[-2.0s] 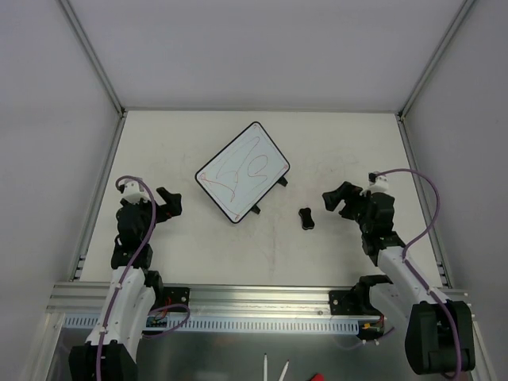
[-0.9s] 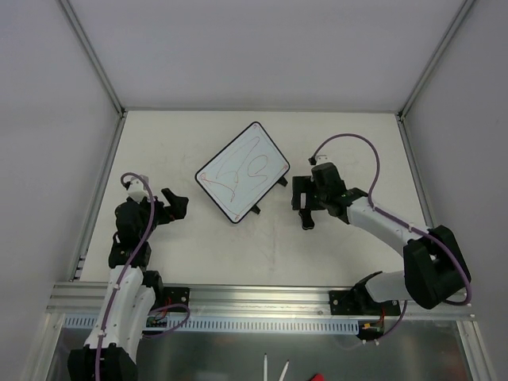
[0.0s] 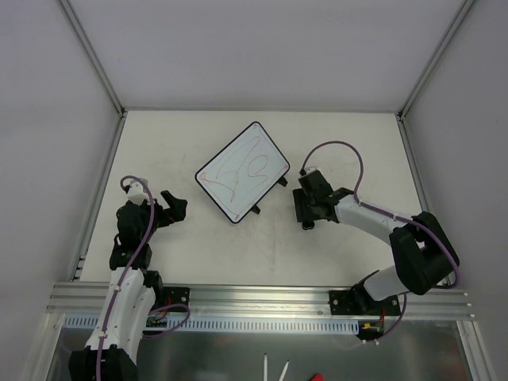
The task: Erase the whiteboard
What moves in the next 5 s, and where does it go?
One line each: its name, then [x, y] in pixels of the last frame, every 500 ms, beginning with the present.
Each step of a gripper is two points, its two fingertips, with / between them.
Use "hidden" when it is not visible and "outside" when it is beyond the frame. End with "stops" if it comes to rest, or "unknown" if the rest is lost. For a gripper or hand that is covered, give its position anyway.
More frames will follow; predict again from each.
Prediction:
black bone-shaped eraser: [306, 218] [306, 218] [306, 218] [306, 218] [306, 218] [306, 218] [302, 208] [286, 186] [266, 162] [254, 146] [258, 139]
robot's left gripper: [161, 206]/[185, 201] [161, 206]/[184, 200] [161, 206]/[184, 200] [161, 206]/[184, 201] [161, 206]/[184, 201] [162, 205]/[185, 200] [180, 203]/[198, 199] [189, 197]/[202, 198] [193, 197]/[205, 198] stops
robot's right gripper: [300, 216]/[315, 213] [301, 219]/[312, 217] [301, 219]/[311, 217] [301, 218]/[311, 216] [302, 217]/[309, 216] [303, 217]/[309, 215] [300, 209]/[306, 207] [282, 181]/[289, 179] [264, 159]/[270, 157] [252, 143]/[258, 141] [258, 138]/[264, 136]

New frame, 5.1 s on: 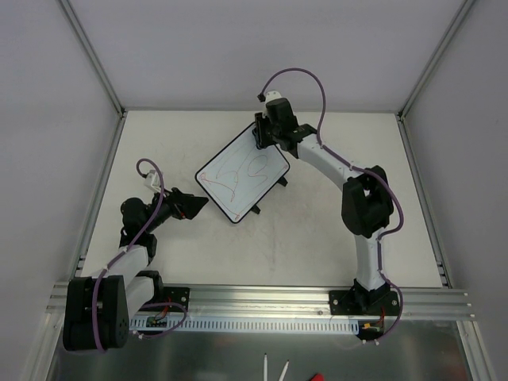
black bone-shaped eraser: [259, 138] [254, 135] [253, 138] [248, 144] [241, 152] [239, 155] [244, 150] [234, 170] [219, 181] [211, 182] [208, 183]
robot's left gripper: [193, 194]/[207, 198] [193, 193]/[207, 197] [193, 193]/[207, 197] [193, 193]/[207, 197] [194, 192]/[207, 197] [192, 189]/[206, 195] [181, 190]/[197, 191] [168, 182]/[183, 173] [173, 185]/[184, 172] [188, 172]/[194, 166] [198, 168]/[199, 168]
robot's right gripper: [258, 137]/[264, 136] [252, 134]/[258, 133] [251, 137]/[257, 136] [247, 144]/[253, 142] [239, 151]/[244, 149] [235, 158]/[240, 155] [243, 142]/[249, 139] [232, 168]/[237, 164] [219, 183]/[224, 178] [210, 182]/[215, 177] [209, 185]/[214, 181]

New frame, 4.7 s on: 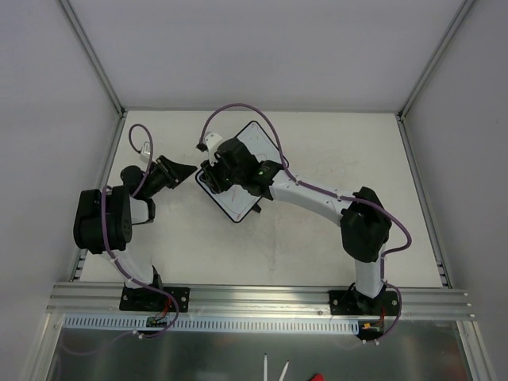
black bone-shaped eraser: [209, 183] [207, 183] [206, 183] [207, 183] [207, 183] [209, 184] [211, 186] [215, 189] [221, 193] [216, 186] [212, 184]
robot's left gripper: [194, 168]/[196, 167] [200, 170]/[201, 170] [205, 172]/[205, 172] [207, 171]/[207, 170] stops
robot's right gripper: [208, 183]/[213, 178] [207, 183]/[212, 179] [206, 182]/[211, 178] [207, 182]/[212, 177] [208, 182]/[212, 177] [208, 182]/[213, 177] [210, 184]/[215, 179] [217, 189]/[222, 184] [225, 195]/[229, 191] [221, 191]/[226, 186] [212, 183]/[217, 178]

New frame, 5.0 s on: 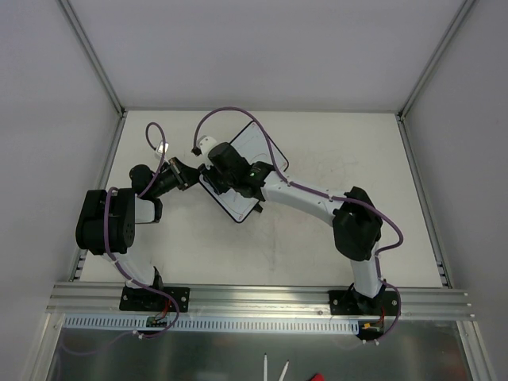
black bone-shaped eraser: [212, 184] [212, 186] [215, 189] [223, 197] [226, 200] [234, 187] [243, 172] [251, 178] [249, 179] stops
robot's left gripper: [209, 173]/[209, 172] [209, 172]/[209, 172] [209, 173]/[209, 173] [209, 173]/[209, 173] [207, 172]/[207, 172] [188, 178]/[190, 173] [185, 198]/[188, 187] [192, 189]/[198, 185] [199, 178]/[204, 179] [204, 178]/[207, 178] [207, 178]/[208, 178]
robot's right gripper: [212, 183]/[217, 178] [210, 184]/[215, 180] [214, 189]/[219, 184] [223, 198]/[228, 194] [227, 201]/[232, 196] [224, 189]/[229, 184] [241, 170]/[246, 167] [251, 178]/[256, 175] [248, 177]/[253, 173] stops

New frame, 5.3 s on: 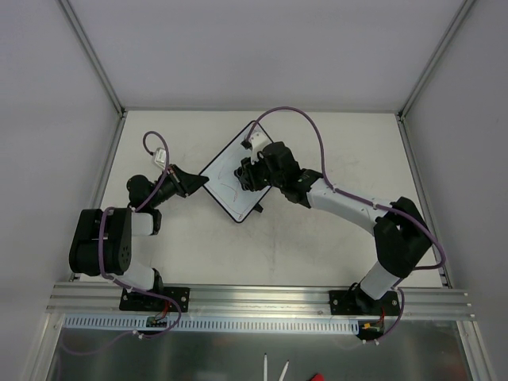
black bone-shaped eraser: [243, 179] [227, 180] [218, 180] [217, 177] [215, 175] [212, 173] [223, 162] [233, 151] [232, 154] [227, 160] [222, 167]
robot's right gripper: [241, 179]/[246, 175] [223, 178]/[228, 174] [219, 181]/[223, 177] [213, 173]/[218, 169] [210, 173]/[215, 169] [212, 171]/[216, 167] [224, 159]/[229, 156] [235, 148]/[240, 145] [231, 152]/[236, 149] [217, 170]/[222, 166] [211, 178]/[216, 173]

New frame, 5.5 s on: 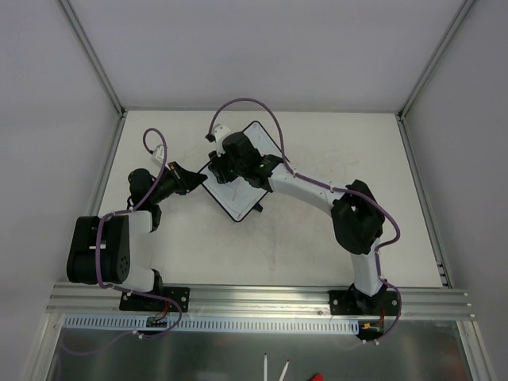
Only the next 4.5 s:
black bone-shaped eraser: [217, 174] [234, 159] [240, 154] [231, 164] [217, 183] [210, 179] [215, 178] [217, 176] [218, 171] [227, 162]
robot's right gripper: [218, 172]/[223, 168] [241, 153]/[246, 150] [243, 150]/[248, 147] [230, 164]/[235, 160] [217, 183]/[222, 179] [210, 179]/[215, 175] [215, 177]/[220, 173] [216, 176]/[221, 171] [216, 172]/[221, 168] [232, 158]/[236, 154]

